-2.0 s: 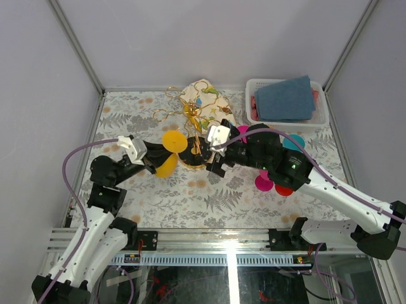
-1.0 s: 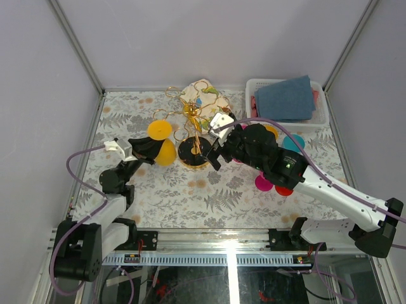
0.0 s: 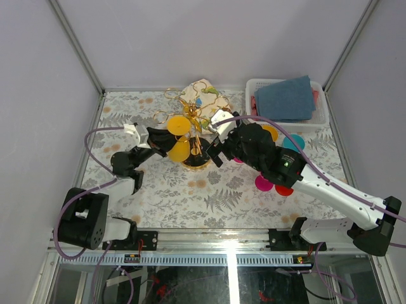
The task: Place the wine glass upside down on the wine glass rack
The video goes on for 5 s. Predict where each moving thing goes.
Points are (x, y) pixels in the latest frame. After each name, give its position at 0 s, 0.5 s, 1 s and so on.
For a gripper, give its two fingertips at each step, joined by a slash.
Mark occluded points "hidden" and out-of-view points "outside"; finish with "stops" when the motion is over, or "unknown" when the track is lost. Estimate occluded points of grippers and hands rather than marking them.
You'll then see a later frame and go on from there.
yellow plastic wine glass: (179, 141) (184, 146) (186, 150) (185, 153) (185, 153) (185, 153) (185, 153) (184, 152) (182, 147) (179, 142) (176, 136)
gold wine glass rack: (193, 127) (194, 128) (194, 128) (194, 128) (194, 128) (194, 128) (194, 128) (194, 127) (191, 124) (188, 120) (185, 114)
robot's left gripper: (183, 129)/(183, 129) (189, 132)/(190, 132) (190, 143)/(190, 143) (185, 137)/(191, 147) (162, 142)/(174, 150) (139, 143)/(154, 138) (138, 147)/(155, 139) (135, 146)/(153, 139) stops
robot's right gripper: (207, 149)/(224, 128) (207, 149)/(225, 129) (207, 149)/(225, 129) (209, 147)/(227, 128) (208, 138)/(228, 121) (205, 126)/(227, 112) (187, 107)/(207, 98) (185, 110)/(193, 106) (184, 106)/(190, 103) (177, 98)/(183, 94) (176, 92)/(181, 89)

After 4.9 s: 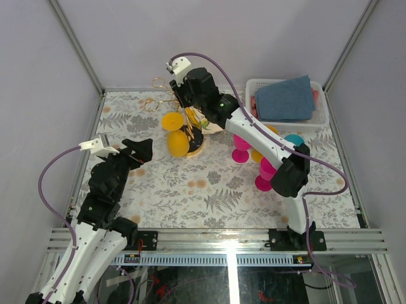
robot's left gripper: (134, 146)/(152, 139) (135, 147)/(153, 140) (133, 152)/(152, 145) (133, 158)/(154, 150) (132, 161)/(152, 150) (126, 154)/(147, 144) stops
robot's right gripper: (176, 94)/(181, 90) (176, 89)/(181, 85) (172, 86)/(189, 73) (210, 115)/(232, 105) (232, 143)/(256, 136) (231, 140)/(254, 132) (231, 127)/(253, 121) (232, 130)/(253, 125) (231, 138)/(252, 133) (231, 143)/(252, 139) (232, 146)/(250, 143)

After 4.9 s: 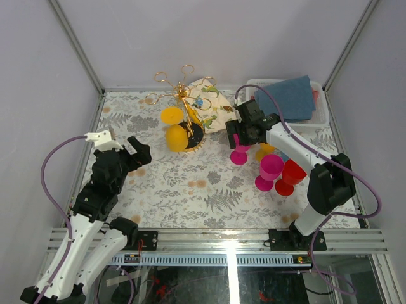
magenta plastic wine glass: (242, 144) (240, 137) (240, 118) (240, 108) (233, 108) (228, 111) (224, 115) (219, 115) (211, 138) (209, 170) (211, 189)
robot's left gripper: (128, 153)/(149, 146) (119, 151)/(141, 142) (130, 130)/(152, 126) (180, 132)/(200, 137) (193, 123)/(210, 128) (195, 118)/(202, 119) (197, 117)/(197, 117) (189, 117)/(189, 117) (182, 128)/(182, 128) (186, 149)/(186, 149) (195, 164)/(195, 164)
robot's right gripper: (232, 146)/(251, 142) (231, 138)/(249, 134) (237, 119)/(255, 114) (240, 114)/(256, 108) (232, 117)/(245, 110) (228, 120)/(240, 113) (225, 123)/(238, 114) (234, 124)/(250, 113) (251, 122)/(272, 111) (226, 142)/(235, 124) (209, 166)/(210, 144)

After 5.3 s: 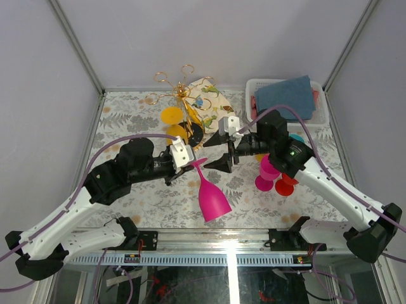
magenta plastic wine glass: (211, 194) (213, 193) (213, 193) (206, 197) (202, 191) (197, 182) (194, 174) (193, 170) (193, 170) (193, 171) (180, 169)
robot's left gripper: (196, 167)/(196, 167) (199, 167)/(199, 167) (199, 167)/(199, 167) (198, 167)/(198, 167) (190, 155)/(195, 168) (186, 147)/(200, 164) (196, 152)/(205, 164) (206, 154)/(211, 161) (207, 154)/(209, 157) (208, 155)/(209, 155) (193, 153)/(193, 153)
robot's right gripper: (203, 166)/(203, 146) (200, 171)/(198, 155) (200, 169)/(198, 160) (199, 166)/(199, 165) (203, 160)/(203, 160) (205, 158)/(205, 158) (207, 147)/(207, 147) (208, 148)/(208, 148) (209, 147)/(209, 147) (208, 149)/(209, 148) (206, 154)/(212, 139)

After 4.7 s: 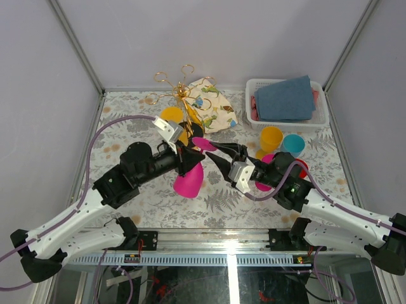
magenta plastic wine glass: (193, 171) (174, 168) (178, 166) (182, 163) (191, 159) (193, 161) (174, 160) (144, 146) (136, 134) (137, 125) (139, 116)
robot's left gripper: (205, 155)/(206, 155) (183, 151)/(183, 151) (168, 147)/(169, 147) (177, 148)/(177, 148) (200, 144)/(200, 144) (206, 147)/(207, 148) (174, 150)/(175, 150) (140, 133)/(141, 133) (132, 123)/(132, 123) (136, 112)/(136, 112) (132, 102)/(133, 102)
robot's right gripper: (206, 152)/(210, 143) (206, 148)/(213, 134) (193, 124)/(205, 110) (199, 121)/(213, 111) (220, 136)/(234, 125) (229, 141)/(242, 131) (231, 143)/(244, 133) (231, 149)/(244, 138) (231, 154)/(244, 142) (230, 155)/(242, 144) (230, 157)/(242, 146)

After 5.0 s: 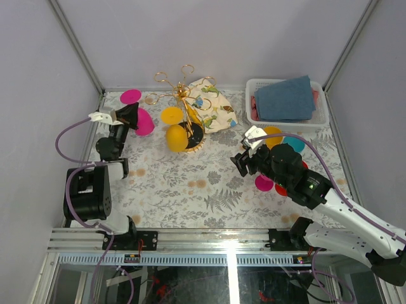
yellow plastic wine glass: (175, 130) (175, 130) (175, 130) (180, 130) (183, 131) (189, 132) (193, 132) (193, 132) (194, 133) (196, 134) (199, 135)
magenta plastic wine glass: (140, 115) (147, 112) (154, 108) (160, 108) (162, 109) (165, 110) (168, 111) (169, 113) (169, 114) (168, 117) (168, 118)
gold wine glass rack: (185, 109) (185, 109) (185, 109) (188, 109) (189, 110) (191, 110) (193, 111) (193, 111) (193, 111) stops
robot's left gripper: (133, 101)/(133, 101) (144, 97)/(144, 97) (153, 94)/(153, 94) (161, 95)/(161, 95) (163, 97)/(163, 97) (167, 98)/(167, 99) (171, 100)/(171, 100) (171, 101)/(171, 101) (169, 101)/(169, 101) (168, 104)/(169, 104) (171, 106)/(171, 107)

